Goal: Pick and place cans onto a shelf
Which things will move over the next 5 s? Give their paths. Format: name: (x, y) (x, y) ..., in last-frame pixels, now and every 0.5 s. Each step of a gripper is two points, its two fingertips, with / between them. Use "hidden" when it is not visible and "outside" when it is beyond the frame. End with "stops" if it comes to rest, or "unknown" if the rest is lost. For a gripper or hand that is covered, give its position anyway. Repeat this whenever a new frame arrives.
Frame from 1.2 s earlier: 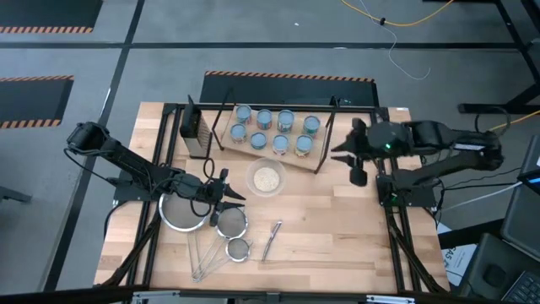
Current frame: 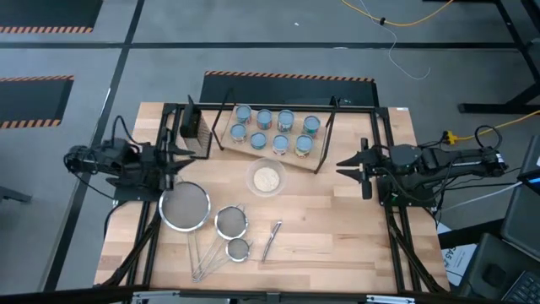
robot's left gripper: (196, 153)/(197, 159) (205, 167)/(204, 172) (211, 163)/(211, 169) (212, 155)/(213, 160) (215, 165)/(215, 170) stops

